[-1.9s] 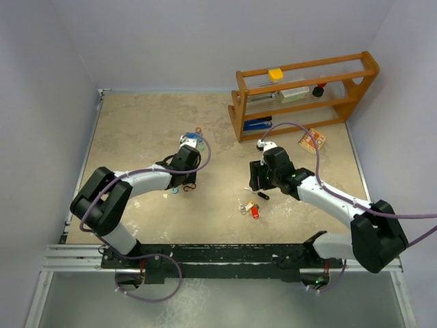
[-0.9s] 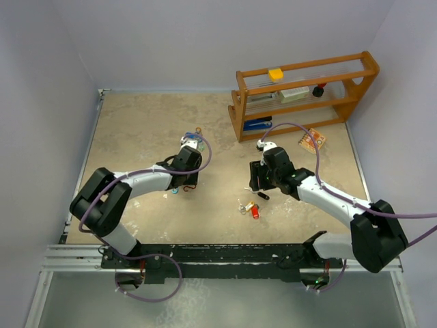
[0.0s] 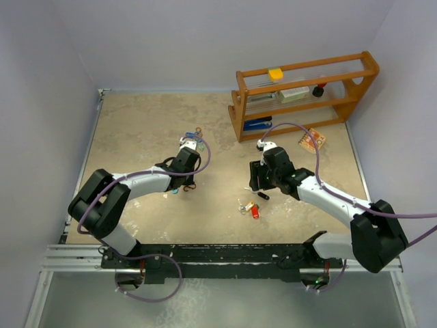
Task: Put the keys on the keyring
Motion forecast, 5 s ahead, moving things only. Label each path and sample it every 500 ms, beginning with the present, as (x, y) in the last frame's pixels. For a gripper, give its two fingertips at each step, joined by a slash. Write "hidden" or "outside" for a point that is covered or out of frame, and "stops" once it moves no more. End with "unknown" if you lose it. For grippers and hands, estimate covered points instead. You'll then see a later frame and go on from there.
key with black tag: (259, 194) (259, 194) (259, 194) (259, 194) (259, 194) (259, 194) (259, 194) (259, 194) (261, 194) (254, 190) (247, 187)
robot's left gripper: (186, 178)/(189, 178) (187, 178)/(190, 178) (197, 175)/(199, 176) (202, 175)/(204, 175) stops
robot's right gripper: (250, 184)/(262, 181) (251, 185)/(263, 182) (253, 190)/(265, 188) (253, 189)/(263, 187) (252, 190)/(260, 188) (253, 189)/(259, 187) (253, 192)/(264, 189) (258, 194)/(270, 192) (261, 193)/(268, 191) (252, 189)/(256, 188) (244, 180)/(247, 180)

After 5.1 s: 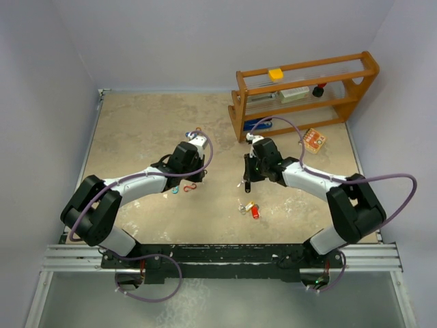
black S-shaped carabiner: (203, 174) (204, 172) (205, 172) (205, 172) (205, 172) (212, 173) (214, 172) stops
key with black tag: (246, 186) (246, 186) (246, 186) (245, 185) (245, 185) (241, 173) (236, 177) (246, 186) stops
robot's left gripper: (202, 174)/(204, 175) (204, 173)/(206, 173) (204, 172)/(206, 173) (204, 172)/(206, 173) (204, 173)/(207, 173) (211, 175)/(213, 176) (214, 173)/(216, 174) stops
robot's right gripper: (244, 177)/(247, 177) (244, 175)/(250, 174) (245, 180)/(250, 179) (246, 181)/(249, 180) (247, 179)/(247, 179) (243, 170)/(243, 170) (238, 174)/(238, 174) (236, 177)/(236, 177) (240, 179)/(245, 176) stops

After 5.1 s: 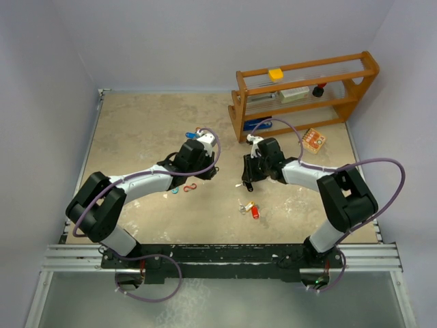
black S-shaped carabiner: (214, 171) (214, 171) (214, 171) (214, 171) (216, 171) (222, 171) (227, 172) (230, 172) stops
key with black tag: (247, 186) (247, 186) (247, 186) (247, 186) (245, 182) (241, 175) (237, 176) stops
robot's left gripper: (214, 171)/(216, 172) (214, 171)/(216, 172) (213, 171)/(215, 172) (213, 171)/(215, 172) (214, 171)/(216, 172) (222, 171)/(224, 172) (227, 173)/(229, 174) (229, 174)/(231, 175) stops
robot's right gripper: (242, 178)/(248, 176) (244, 177)/(248, 176) (243, 178)/(247, 177) (245, 179)/(246, 179) (247, 171)/(247, 171) (242, 169)/(242, 169) (235, 173)/(235, 173) stops

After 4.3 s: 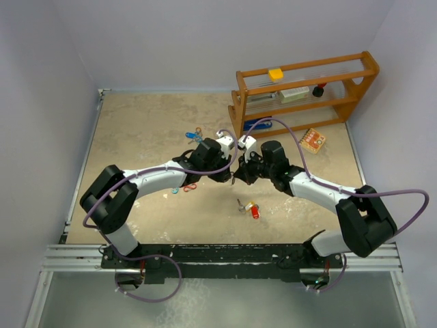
robot's right gripper: (234, 174)/(234, 174) (233, 174)/(233, 174) (233, 174)/(233, 174) (234, 175)/(234, 175) (234, 176)/(234, 176) (235, 176)/(235, 176) (235, 175)/(235, 175) (235, 175)/(235, 175) (235, 175)/(235, 175) (236, 174)/(236, 174) (240, 171)/(245, 168)

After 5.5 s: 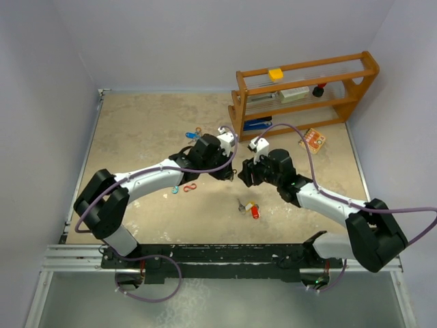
black S-shaped carabiner: (232, 172) (231, 169) (230, 166) (229, 164) (230, 165) (231, 165) (230, 166) (229, 167) (219, 161) (212, 158) (210, 156)
key with black tag: (231, 177) (231, 173) (230, 170) (229, 167) (230, 167) (230, 167) (230, 166) (228, 163) (220, 162) (216, 158) (214, 156)
robot's left gripper: (231, 173)/(233, 174) (230, 170)/(232, 171) (225, 166)/(227, 167) (230, 164)/(232, 165) (231, 166)/(233, 167) (232, 165)/(234, 166) (223, 159)/(232, 163) (192, 147)/(208, 147) (180, 152)/(196, 149) (178, 151)/(195, 148) (179, 157)/(198, 154)
robot's right gripper: (238, 174)/(247, 169) (239, 171)/(247, 168) (236, 166)/(241, 166) (232, 164)/(237, 164) (232, 161)/(236, 162) (233, 161)/(233, 161) (234, 161)/(234, 161) (232, 160)/(232, 160) (219, 149)/(219, 149) (216, 148)/(220, 148) (231, 161)/(239, 160)

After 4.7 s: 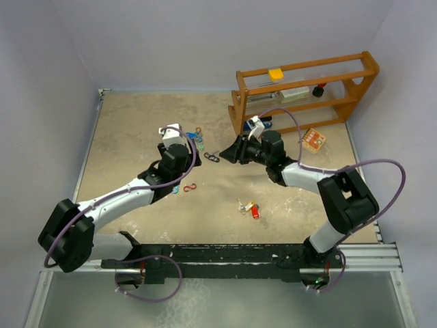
robot's left gripper: (179, 153)/(197, 151) (180, 160)/(199, 157) (184, 165)/(201, 163) (183, 172)/(199, 172) (187, 181)/(203, 183) (186, 184)/(202, 185) (188, 187)/(204, 189) (190, 188)/(201, 189) (190, 188)/(199, 189) (194, 187)/(196, 188) (195, 187)/(196, 187)
robot's right gripper: (220, 154)/(226, 153) (237, 175)/(246, 174) (241, 198)/(251, 196) (242, 195)/(252, 193) (241, 192)/(251, 190) stops

